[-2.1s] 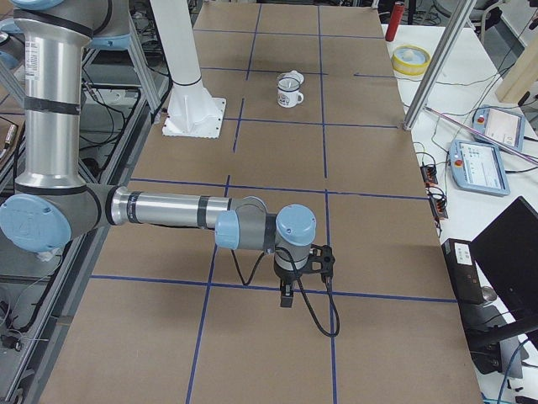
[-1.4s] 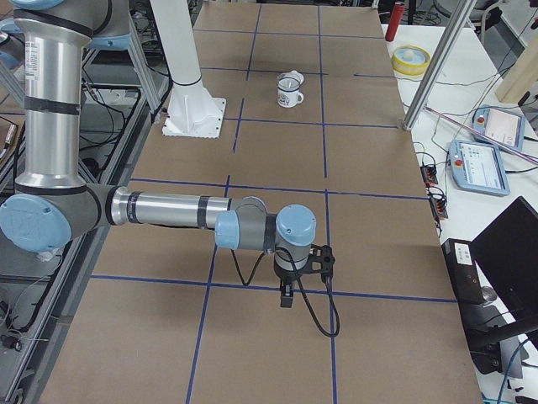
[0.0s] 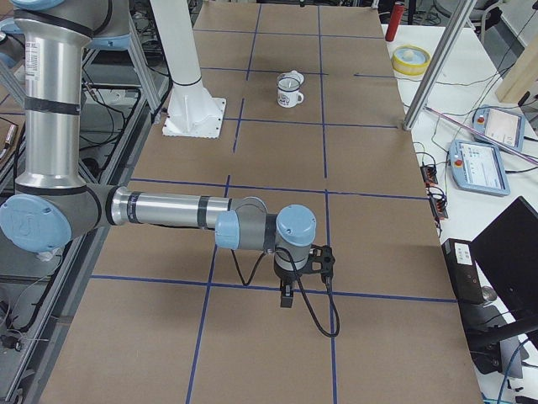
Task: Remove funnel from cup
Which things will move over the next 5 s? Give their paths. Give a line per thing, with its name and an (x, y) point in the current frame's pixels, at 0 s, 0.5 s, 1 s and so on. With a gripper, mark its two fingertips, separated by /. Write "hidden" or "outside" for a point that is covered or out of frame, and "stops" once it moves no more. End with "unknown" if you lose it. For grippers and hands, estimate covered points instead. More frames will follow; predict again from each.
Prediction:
clear glass funnel: (288, 84) (288, 84) (288, 84) (288, 84) (288, 84) (288, 84) (289, 83) (290, 82) (292, 76) (297, 63) (301, 51)
robot's left gripper: (300, 5)/(300, 11) (297, 33)/(295, 41) (291, 58)/(290, 67) (286, 70)/(285, 80) (286, 76)/(285, 83) (286, 79)/(286, 82) (286, 80)/(286, 81) (287, 80)/(287, 80) (289, 76)/(289, 77) (289, 71)/(289, 72) (298, 51)/(298, 51)

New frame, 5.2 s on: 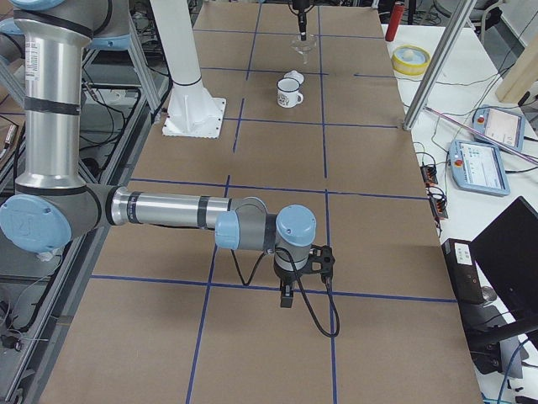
clear glass funnel: (303, 45) (326, 49) (338, 54) (342, 61) (346, 67) (347, 72) (346, 75) stops
robot's left gripper: (303, 43)/(303, 44) (325, 48)/(325, 48) (346, 51)/(346, 52) (355, 58)/(355, 58) (348, 65)/(348, 65) (345, 69)/(345, 69) (344, 71)/(344, 71) (343, 72)/(343, 72) (343, 71)/(343, 74) (342, 67)/(341, 76) (343, 58)/(339, 69)

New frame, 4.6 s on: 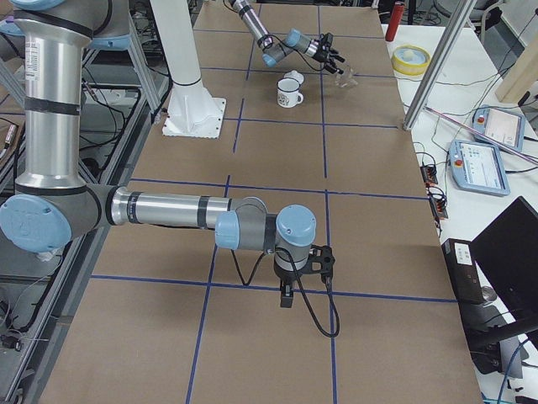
robot's left gripper: (342, 65)/(341, 75) (341, 55)/(337, 65) (332, 47)/(326, 56) (316, 53)/(312, 61) (307, 63)/(305, 72) (301, 68)/(300, 78) (298, 70)/(297, 78) (294, 72)/(293, 80) stops

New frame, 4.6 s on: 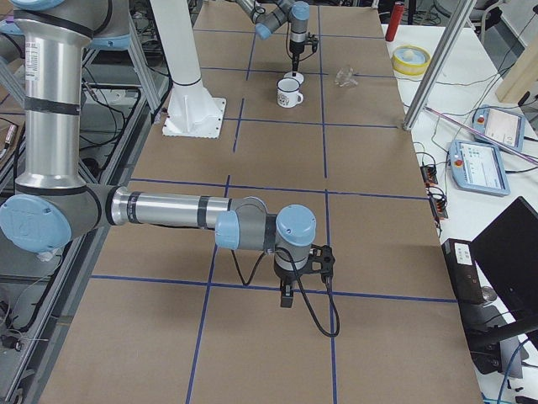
white cup lid: (294, 77) (294, 77) (294, 77) (294, 72) (292, 60) (290, 66) (287, 78) (287, 81) stops
robot's left gripper: (292, 73)/(292, 79) (292, 75)/(292, 79) (292, 75)/(291, 78) (290, 68)/(290, 72) (290, 54)/(290, 58) (281, 62)/(281, 66) (284, 76)/(285, 80) stops

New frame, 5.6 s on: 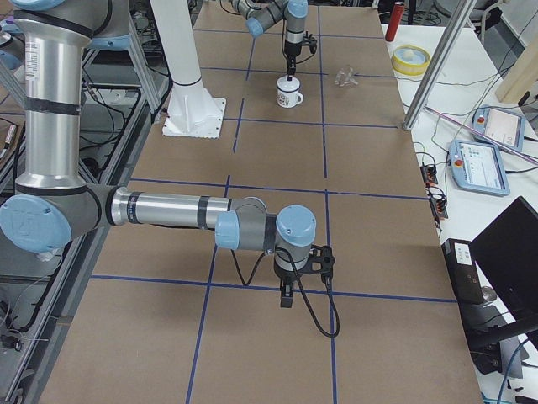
robot's left gripper: (287, 79)/(287, 83) (287, 76)/(288, 84) (287, 73)/(288, 83) (288, 62)/(290, 71) (304, 38)/(304, 45) (321, 16)/(317, 26) (332, 7)/(326, 16) (316, 0)/(312, 9) outside/(302, 4) outside outside

